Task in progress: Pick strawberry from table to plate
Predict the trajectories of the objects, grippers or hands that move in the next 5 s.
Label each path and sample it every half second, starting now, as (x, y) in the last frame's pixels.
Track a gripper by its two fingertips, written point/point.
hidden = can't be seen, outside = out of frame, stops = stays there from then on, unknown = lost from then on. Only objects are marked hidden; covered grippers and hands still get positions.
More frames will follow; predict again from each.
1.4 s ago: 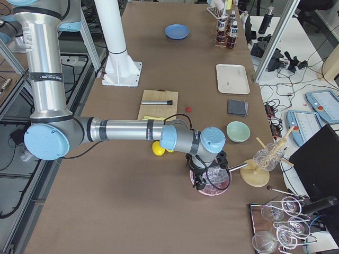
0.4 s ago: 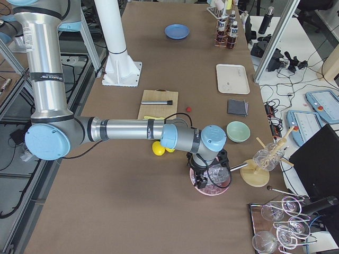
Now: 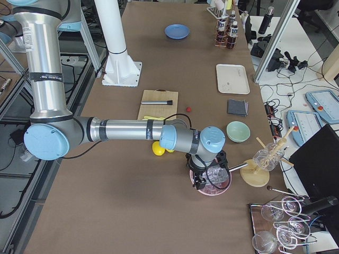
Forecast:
robot's left gripper: outside/(186, 0) outside/(186, 3) (185, 5)/(185, 9) (184, 14)/(183, 17) (182, 20)/(181, 23) (180, 24)/(179, 27) (179, 26)/(179, 28) (179, 27)/(179, 28) (178, 28)/(178, 28) stops
robot's right gripper: (188, 167)/(195, 185) (188, 166)/(194, 185) (188, 165)/(194, 184) (187, 166)/(194, 184) (187, 166)/(194, 184) (187, 166)/(194, 184) (187, 166)/(193, 184) (187, 166)/(193, 184) (188, 165)/(195, 183) (193, 153)/(200, 171) (196, 125)/(201, 141)

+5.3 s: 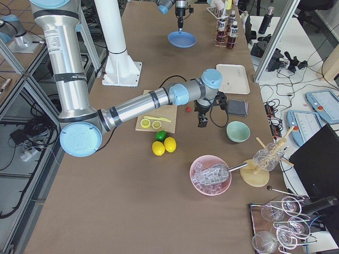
blue plate: (182, 39) (178, 55) (175, 68) (173, 71) stops
robot's left gripper: (180, 34)/(180, 34) (177, 49)/(177, 49) (172, 62)/(172, 62) (170, 65)/(170, 65) (170, 65)/(170, 66) (170, 63)/(171, 66) (175, 56)/(177, 58) (188, 40)/(189, 43) (192, 28)/(193, 31) stops
robot's right gripper: (196, 112)/(200, 126) (193, 101)/(195, 114) (188, 100)/(190, 112) (186, 102)/(188, 113) (186, 104)/(189, 114) (187, 108)/(188, 112) (192, 100)/(193, 104) (188, 83)/(188, 87) (177, 73)/(177, 76) (172, 72)/(172, 75) (171, 74)/(171, 77)

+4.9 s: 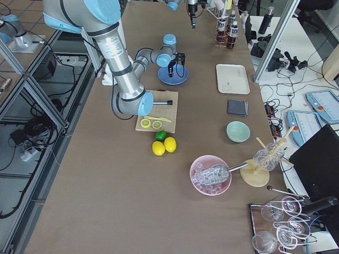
robot's left gripper: (192, 26)/(193, 30) (192, 26)/(193, 30) (192, 26)/(193, 30) (191, 25)/(192, 28) (196, 12)/(195, 16) (194, 2)/(193, 6) (193, 1)/(191, 5) stops
robot's right gripper: (171, 74)/(171, 77) (170, 74)/(170, 77) (170, 72)/(170, 77) (180, 66)/(180, 76) (197, 91)/(199, 104) (189, 135)/(194, 150) (183, 157)/(187, 174) (185, 156)/(189, 174) (192, 151)/(196, 169) (191, 156)/(196, 174) (191, 158)/(196, 176)

